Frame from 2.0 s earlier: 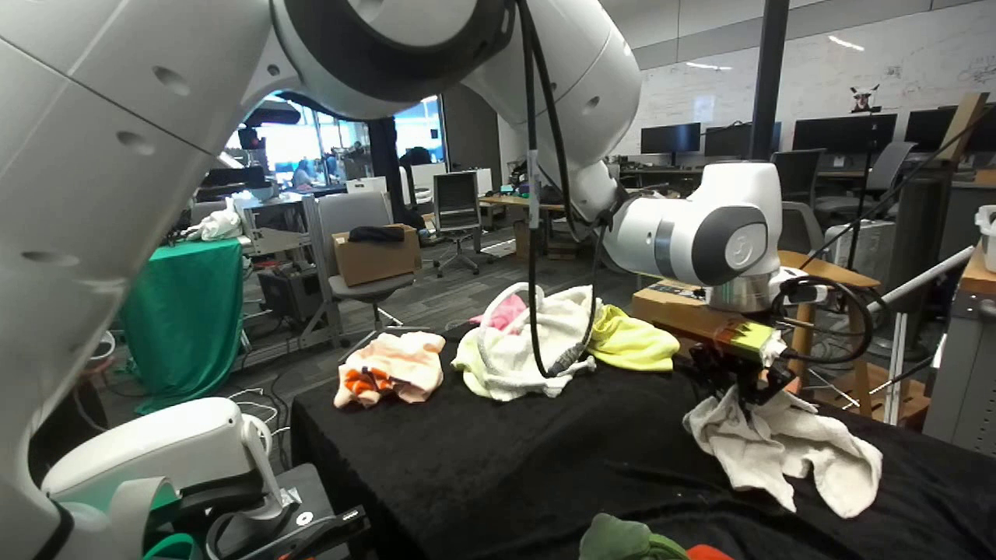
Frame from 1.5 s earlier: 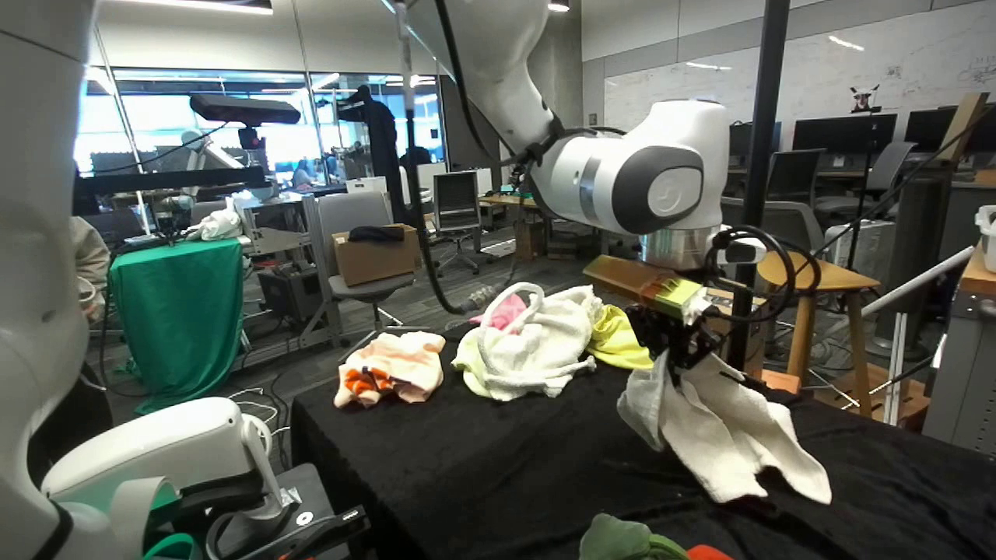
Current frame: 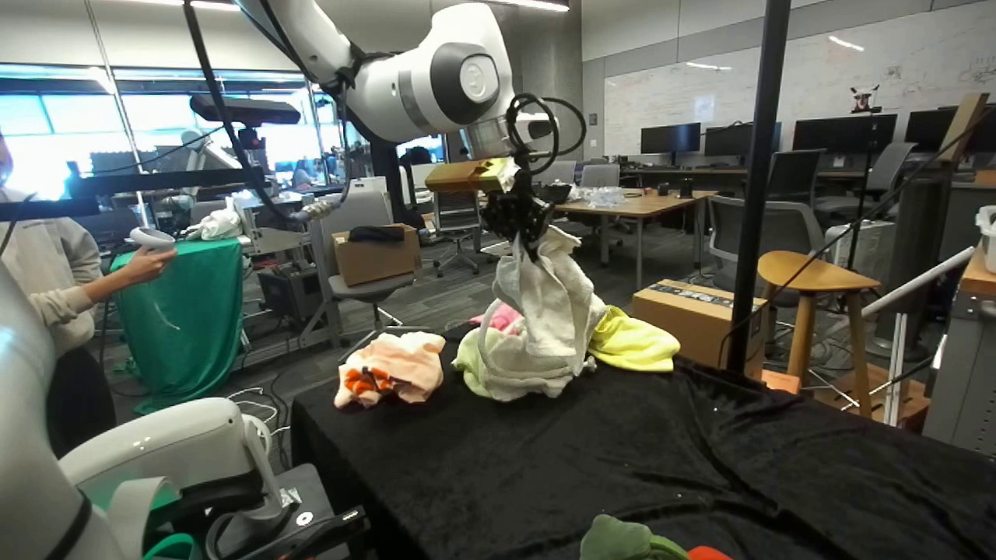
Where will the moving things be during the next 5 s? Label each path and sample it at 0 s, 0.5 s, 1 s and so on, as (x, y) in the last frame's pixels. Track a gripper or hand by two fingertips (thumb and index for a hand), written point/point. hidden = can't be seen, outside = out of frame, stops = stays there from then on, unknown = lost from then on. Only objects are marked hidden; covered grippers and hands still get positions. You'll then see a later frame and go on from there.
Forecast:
light grey towel: (542, 308) (525, 320) (517, 328) (518, 338) (518, 347) (518, 349) (519, 346) stops
human hand: (156, 249)/(176, 252) (163, 255)/(184, 260) (168, 266)/(188, 274) (172, 278)/(192, 284) (177, 296)/(198, 302) (171, 279)/(200, 285) (152, 262)/(184, 268) (131, 257)/(159, 260) outside outside outside
gripper: (532, 259)/(526, 259) (499, 270)/(494, 271) (487, 288)/(483, 288) (494, 302)/(490, 302) (515, 320)/(511, 320) (513, 334)/(506, 333) (531, 311)/(506, 310) (554, 270)/(524, 268) (601, 311)/(570, 302) (659, 393)/(626, 367) (710, 496)/(676, 444)

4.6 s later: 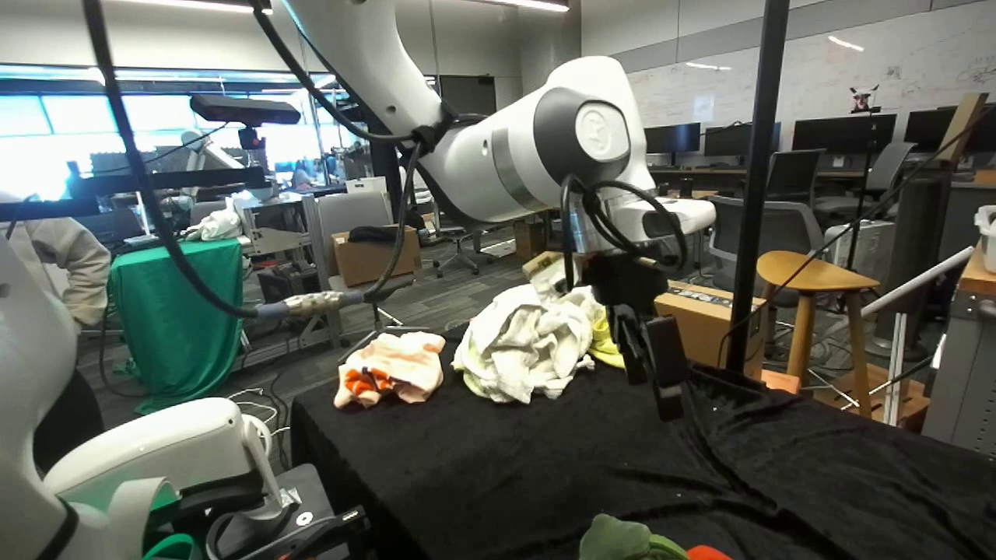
plush carrot with green leaves: (661, 555) (661, 555) (661, 555) (661, 555) (661, 555) (661, 555) (661, 555) (669, 557) (683, 548) (661, 444) (579, 344)
human hand: outside outside outside outside outside outside outside outside outside (99, 297)/(127, 303) (140, 266)/(167, 272)
gripper: (673, 413)/(640, 383) (713, 512)/(679, 457) outside/(664, 499) outside/(664, 540) outside/(682, 558) outside/(689, 548) outside outside (720, 553)/(713, 544) (688, 431)/(681, 427) (600, 332)/(595, 331)

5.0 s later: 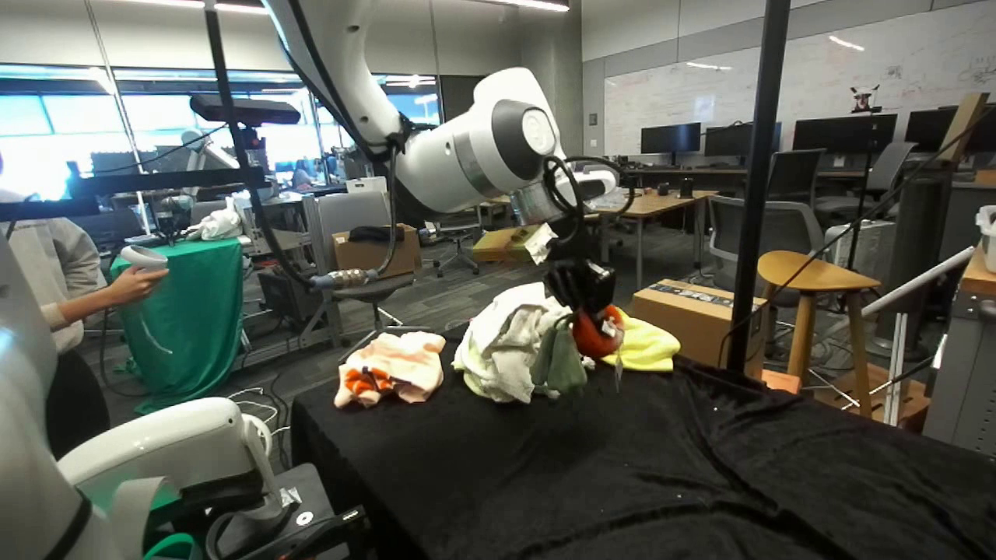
light grey towel: (521, 341) (521, 341) (521, 341) (521, 341) (529, 345) (541, 351) (549, 356) stops
plush carrot with green leaves: (579, 344) (539, 298) (509, 280) (483, 274) (483, 288) (496, 312) (505, 330) stops
human hand: (140, 266)/(167, 272) (166, 251)/(189, 256) (183, 248)/(203, 253) (195, 251)/(214, 256) (198, 268)/(217, 273) (196, 291)/(216, 297) (192, 302)/(214, 309) (181, 281)/(213, 288) (174, 266)/(206, 271) (140, 264)/(175, 271) (103, 264)/(140, 274)
gripper: (600, 332)/(595, 331) (551, 282)/(547, 282) (521, 259)/(517, 259) (497, 262)/(493, 262) (482, 278)/(479, 278) (517, 323)/(514, 322) (543, 334)/(540, 334) (538, 333)/(526, 331) (531, 303)/(503, 299) (531, 285)/(503, 282) (522, 298)/(492, 297)

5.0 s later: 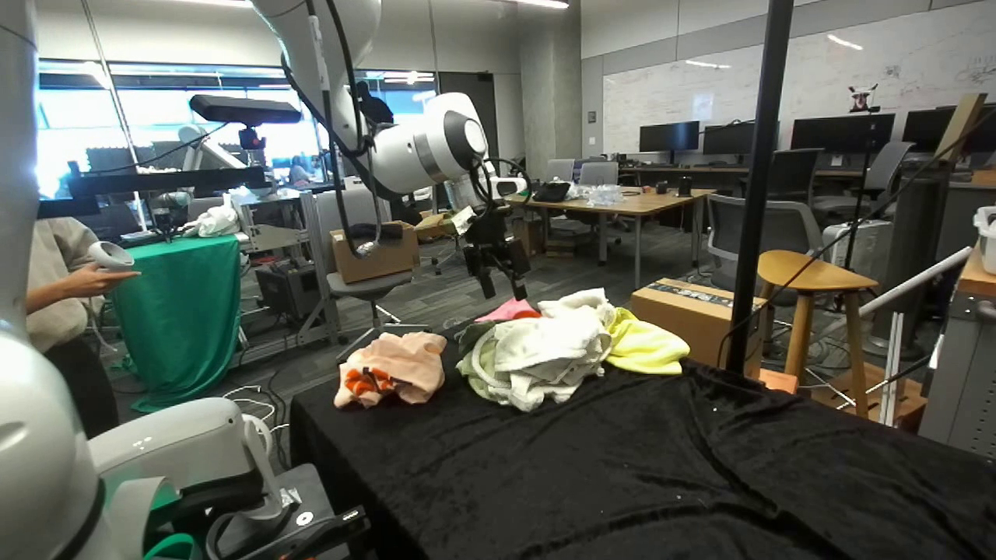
human hand: (103, 264)/(140, 274) (66, 281)/(103, 290) (72, 283)/(108, 291) (87, 279)/(124, 285) (95, 277)/(131, 280) (103, 277)/(139, 278) (114, 279)/(147, 279) (116, 283)/(147, 284) (114, 286)/(140, 289) (112, 283)/(135, 289) (111, 271)/(135, 276)
gripper: (522, 298)/(492, 297) (506, 331)/(474, 328) (475, 376)/(440, 371) (437, 378)/(406, 365) (417, 358)/(391, 337) (400, 350)/(373, 330) (387, 362)/(359, 346) (392, 361)/(364, 346) (394, 373)/(367, 357) (389, 375)/(374, 366) (384, 370)/(381, 367)

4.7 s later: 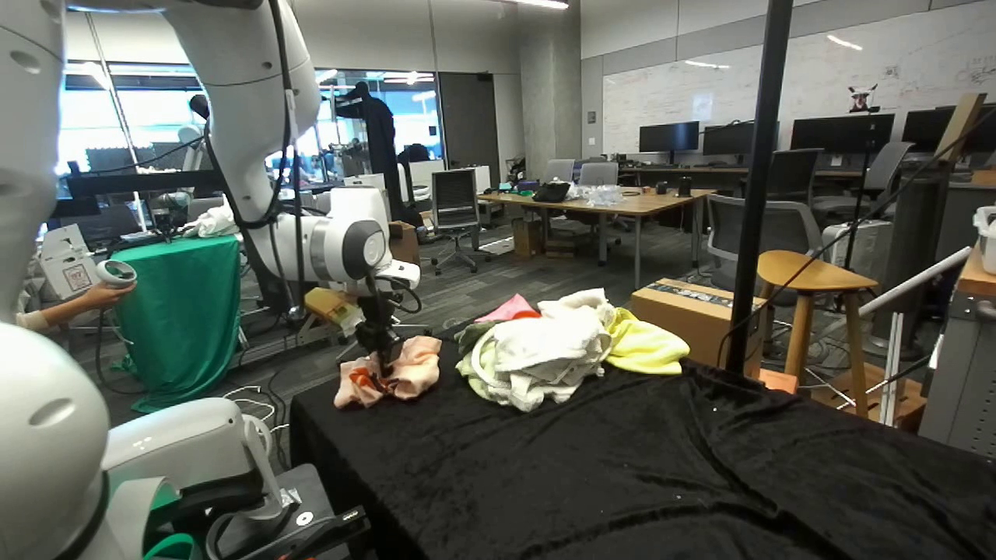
plush carrot with green leaves: (503, 330) (503, 330) (503, 330) (504, 327) (518, 319) (531, 313) (536, 317) (544, 323) stops
peach and orange cloth: (391, 372) (392, 367) (410, 345) (440, 313) (479, 287) (501, 287) (514, 300) (532, 308) (534, 310) (527, 306) (525, 303)
human hand: (112, 282)/(134, 288) (109, 263)/(135, 266) (120, 250)/(147, 253) (139, 243)/(167, 246) (169, 250)/(195, 254) (191, 266)/(216, 271) (199, 284)/(221, 290) (192, 288)/(215, 294) (182, 283)/(210, 288) (173, 277)/(208, 283) (161, 259)/(198, 263)
gripper: (387, 373)/(378, 368) (386, 364)/(382, 362) (396, 331)/(393, 329) (432, 292)/(429, 289) (490, 259)/(486, 257) (506, 262)/(502, 260) (522, 283)/(518, 281) (562, 296)/(558, 295) (559, 298)/(555, 297) (556, 297)/(538, 292) (574, 282)/(538, 274)

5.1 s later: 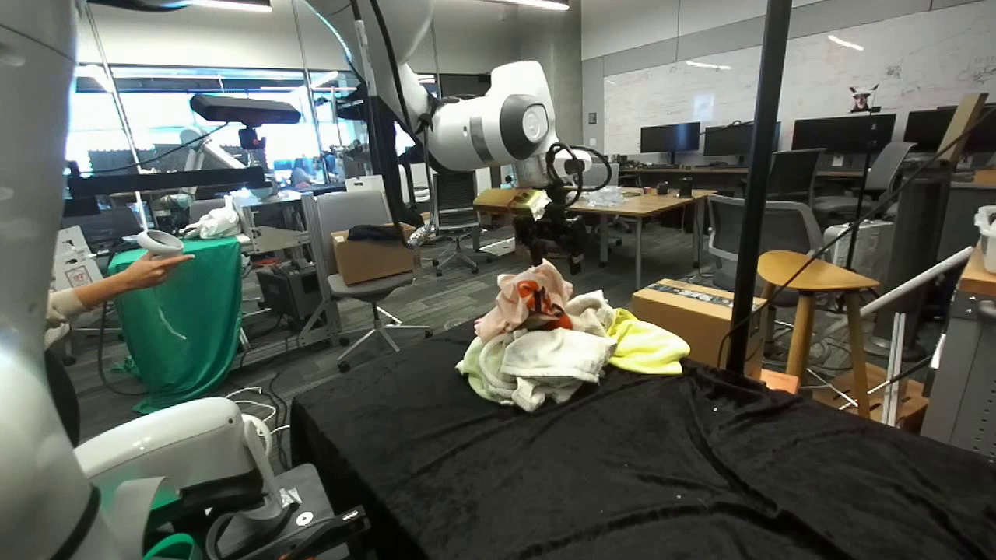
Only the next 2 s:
human hand: (157, 254)/(195, 257) (81, 226)/(123, 238) outside outside outside
gripper: (576, 272)/(540, 266) (577, 248)/(538, 245) (524, 238)/(485, 239) (431, 240)/(405, 238) (394, 245)/(375, 241)

